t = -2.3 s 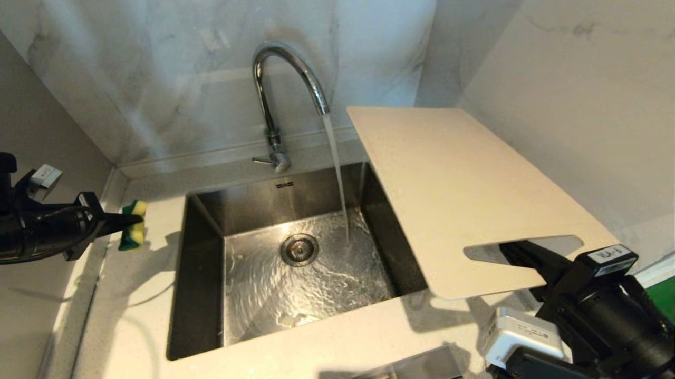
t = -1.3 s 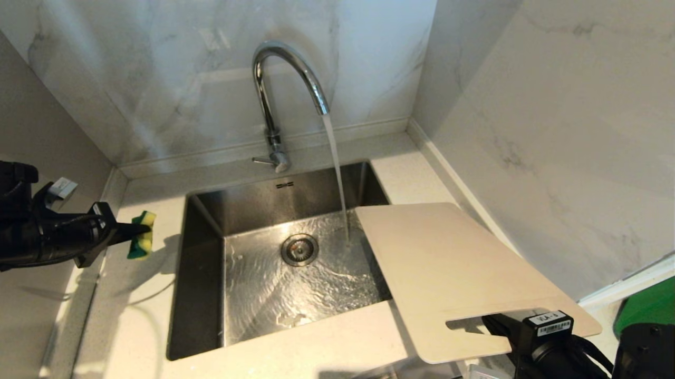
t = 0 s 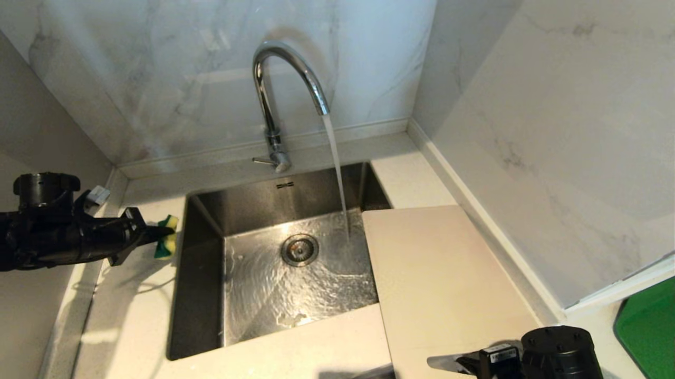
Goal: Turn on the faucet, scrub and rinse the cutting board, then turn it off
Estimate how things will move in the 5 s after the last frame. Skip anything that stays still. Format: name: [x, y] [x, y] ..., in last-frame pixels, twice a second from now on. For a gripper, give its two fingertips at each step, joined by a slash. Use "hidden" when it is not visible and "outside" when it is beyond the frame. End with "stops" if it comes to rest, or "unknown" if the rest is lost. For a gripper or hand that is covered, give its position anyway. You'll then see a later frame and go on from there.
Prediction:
beige cutting board: [445, 298] [440, 301] [436, 303] [435, 303] [432, 300] [433, 294] stops
green and yellow sponge: [166, 237] [172, 244] [177, 250] [179, 252] [179, 252] [178, 250] [177, 247] [175, 243] [172, 239] [166, 233] [161, 226]
robot's left gripper: [168, 235]/[169, 235] [176, 244]/[177, 243] [178, 247]/[179, 246] [179, 250]/[180, 249] [180, 250]/[180, 249] [179, 249]/[180, 248] [178, 245]/[179, 244] [176, 240]/[177, 240] [176, 237]/[177, 236] [176, 228]/[177, 227] [163, 225]/[164, 224]
robot's right gripper: [465, 377]/[463, 367] outside outside outside outside outside/[443, 362] outside/[442, 349] [424, 335]/[427, 299] [418, 215]/[419, 214] [457, 80]/[458, 79] [532, 122]/[533, 121]

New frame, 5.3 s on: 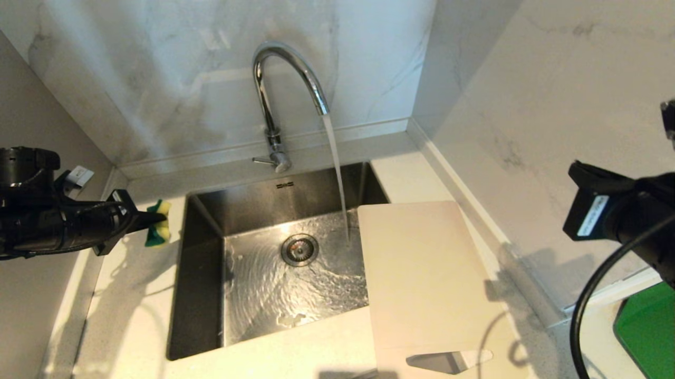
robot's left gripper: [159, 222]/[160, 221] [161, 221]/[161, 220] [165, 224]/[166, 223] [167, 226]/[168, 226] stops
robot's right gripper: [571, 172]/[573, 172] [659, 277]/[660, 278] outside outside outside outside outside outside outside outside outside

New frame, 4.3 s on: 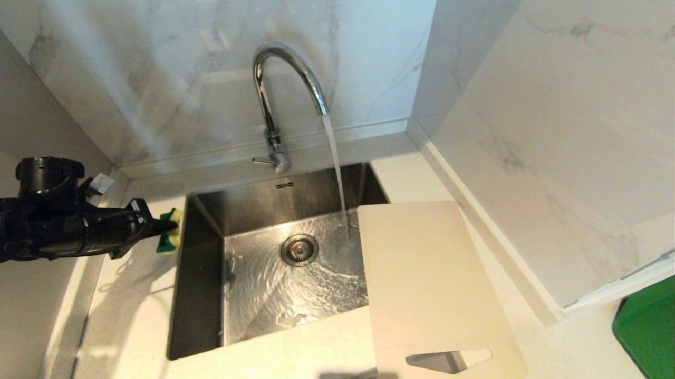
green and yellow sponge: [169, 231] [168, 231] [168, 231] [168, 232] [151, 246] [130, 275] [126, 293] stops
robot's left gripper: [171, 229]/[172, 228] [170, 229]/[171, 228] [170, 228]/[170, 228] [170, 229]/[171, 229] [157, 240]/[158, 239] [128, 279]/[129, 279] [129, 291]/[130, 291] [114, 281]/[143, 277] [117, 245]/[154, 236] [183, 198]/[184, 197] [238, 185]/[239, 184]

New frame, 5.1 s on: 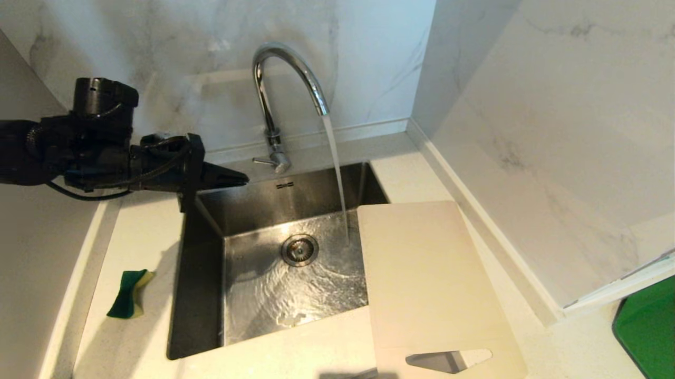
robot's left gripper: [243, 182]/[243, 181] [261, 165]/[261, 164] [270, 172]/[270, 171] [275, 177]/[275, 176] [275, 175]/[275, 174] [275, 166]/[275, 166] [272, 164]/[272, 163] [263, 159]/[263, 158] [256, 158]/[256, 158] [253, 150]/[253, 150] [228, 142]/[228, 142]

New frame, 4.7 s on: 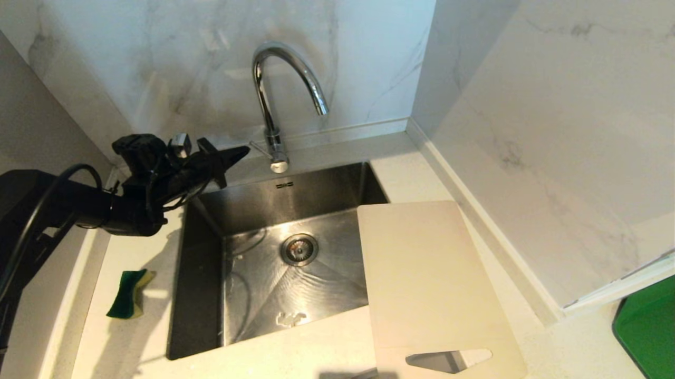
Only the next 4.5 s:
robot's left gripper: [244, 150]/[244, 149] [205, 129]/[205, 128] [175, 141]/[175, 141] [98, 195]/[99, 195] [50, 262]/[51, 262] [53, 348]/[54, 349] outside outside outside outside

